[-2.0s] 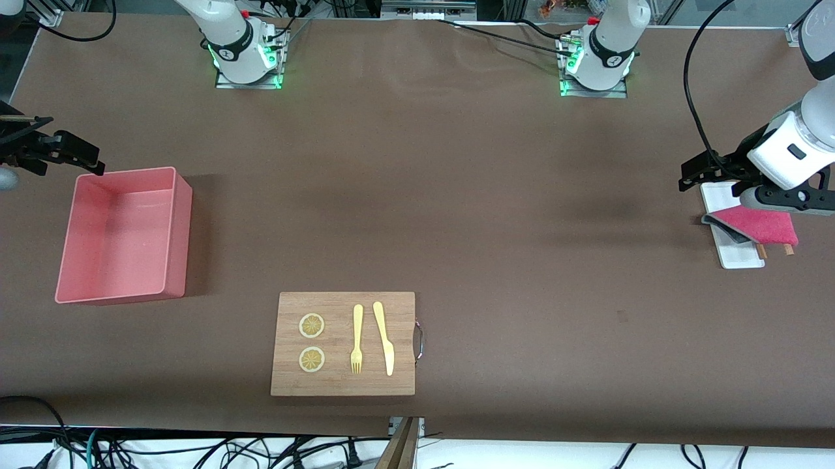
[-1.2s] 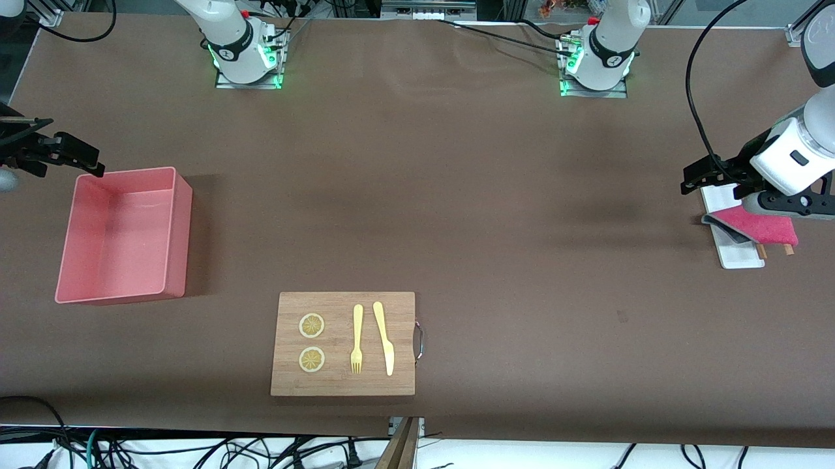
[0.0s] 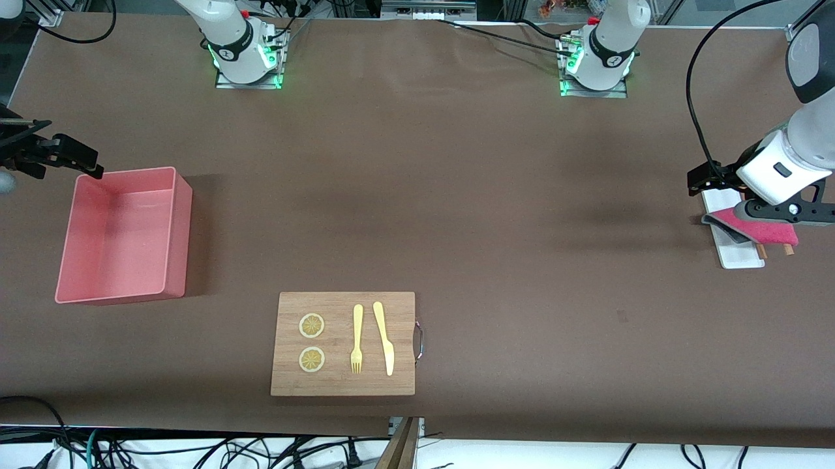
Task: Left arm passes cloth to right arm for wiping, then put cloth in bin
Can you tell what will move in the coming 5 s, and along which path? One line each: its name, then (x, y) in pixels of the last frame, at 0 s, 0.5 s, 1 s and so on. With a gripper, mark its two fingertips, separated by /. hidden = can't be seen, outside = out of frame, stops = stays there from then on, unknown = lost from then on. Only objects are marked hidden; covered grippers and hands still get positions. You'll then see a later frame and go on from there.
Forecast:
pink cloth: (753, 224) (753, 224) (753, 224) (753, 224) (753, 224) (753, 223) (753, 224) (744, 228) (665, 221) (586, 214) (506, 208)
robot's left gripper: (692, 191)/(743, 194) (710, 196)/(753, 215) (727, 210)/(756, 239) (731, 212)/(749, 245) (735, 212)/(751, 245) (735, 223)/(740, 234) (739, 230)/(739, 231) (758, 231)/(759, 232) (717, 213)/(717, 214) (603, 197)/(604, 198) (513, 196)/(514, 198)
robot's right gripper: (46, 174)/(99, 174) (45, 174)/(98, 174) (47, 180)/(100, 180) (62, 187)/(113, 186) (86, 193)/(133, 193) (134, 188)/(172, 200) (203, 195)/(235, 211) (247, 201)/(273, 224) (290, 203)/(308, 235) (318, 201)/(334, 235) (339, 199)/(354, 233)

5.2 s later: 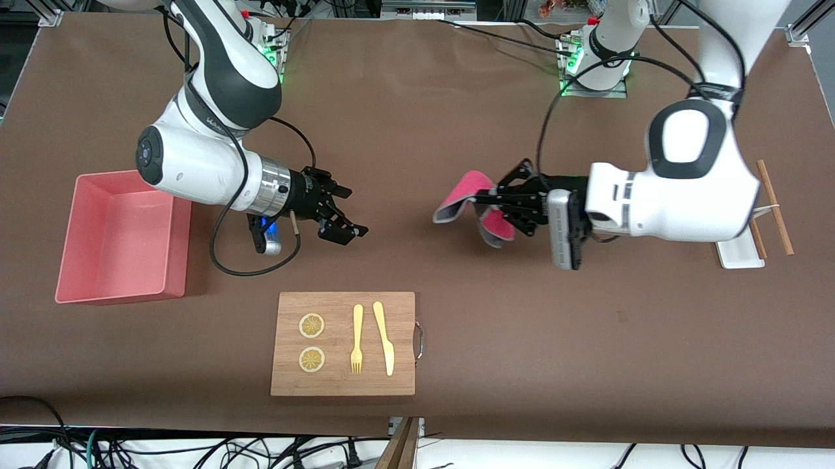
pink cloth: (475, 207) (423, 222) (414, 218) (414, 218) (414, 218) (415, 217) (415, 213) (404, 205) (394, 198) (368, 197) (329, 202)
robot's left gripper: (479, 195)/(479, 196) (419, 204)/(419, 205) (410, 201)/(410, 203) (408, 203)/(409, 204) (408, 203)/(409, 204) (408, 204)/(409, 205) (408, 204)/(409, 205) (407, 194)/(417, 224) (452, 208)/(471, 252) (531, 241)/(557, 282) (576, 201)/(608, 239)
robot's right gripper: (349, 196)/(364, 231) (368, 196)/(383, 231) (360, 201)/(373, 237) (353, 203)/(365, 238) (365, 199)/(380, 234) (381, 199)/(394, 225) (392, 212)/(392, 213) (392, 212)/(392, 213) (391, 190)/(391, 191) (396, 171)/(397, 171) (346, 197)/(346, 197)

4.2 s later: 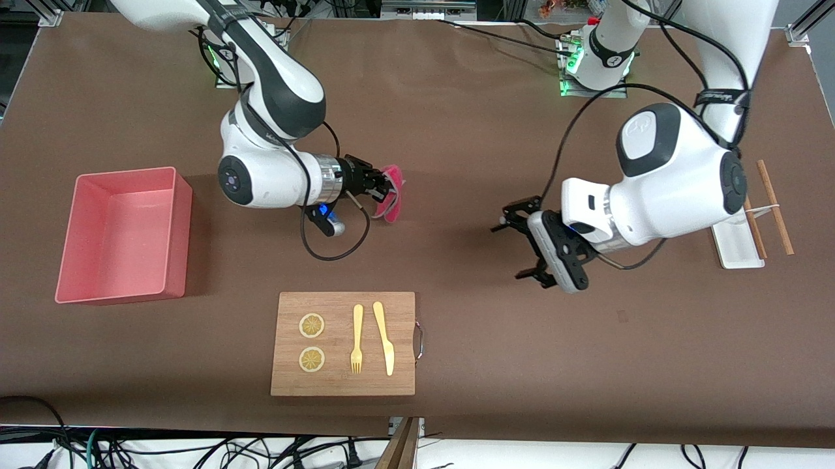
pink cloth: (389, 194) (349, 199) (310, 204) (287, 209) (319, 211) (352, 214) (376, 216) (379, 220) (327, 222) (249, 219) (159, 194)
robot's left gripper: (495, 230)/(517, 273) (557, 231)/(588, 269) (615, 183)/(654, 218) (670, 162)/(719, 173) (678, 163)/(727, 168) (671, 170)/(720, 175) stops
robot's right gripper: (390, 178)/(391, 178) (385, 178)/(385, 178) (295, 209)/(296, 209) (223, 219)/(224, 219) (263, 223)/(264, 223) (352, 221)/(352, 221) (404, 220)/(404, 220) (362, 220)/(362, 220) (287, 225)/(287, 225) (213, 219)/(214, 219) (117, 170)/(118, 171)

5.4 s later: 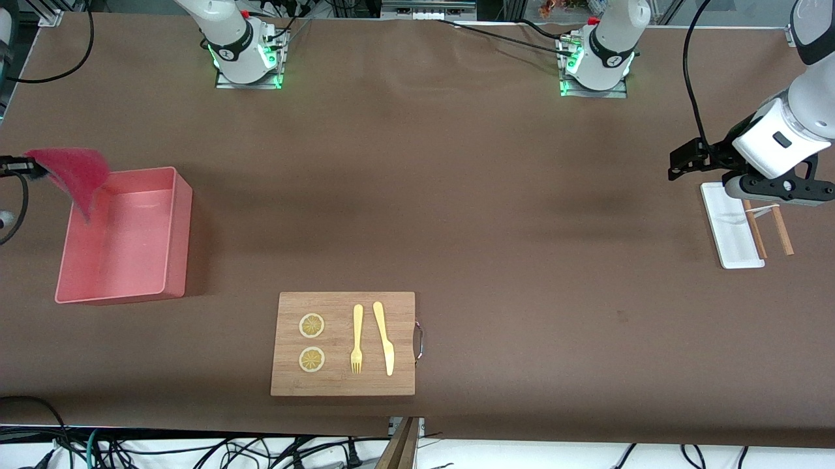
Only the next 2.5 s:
pink cloth: (74, 175) (104, 195) (116, 202) (127, 208) (134, 212) (134, 212)
robot's right gripper: (36, 163)/(37, 163) (80, 196)/(81, 196) (103, 218)/(119, 217) (49, 216)/(93, 211) (62, 190)/(116, 187) (39, 169)/(96, 167)

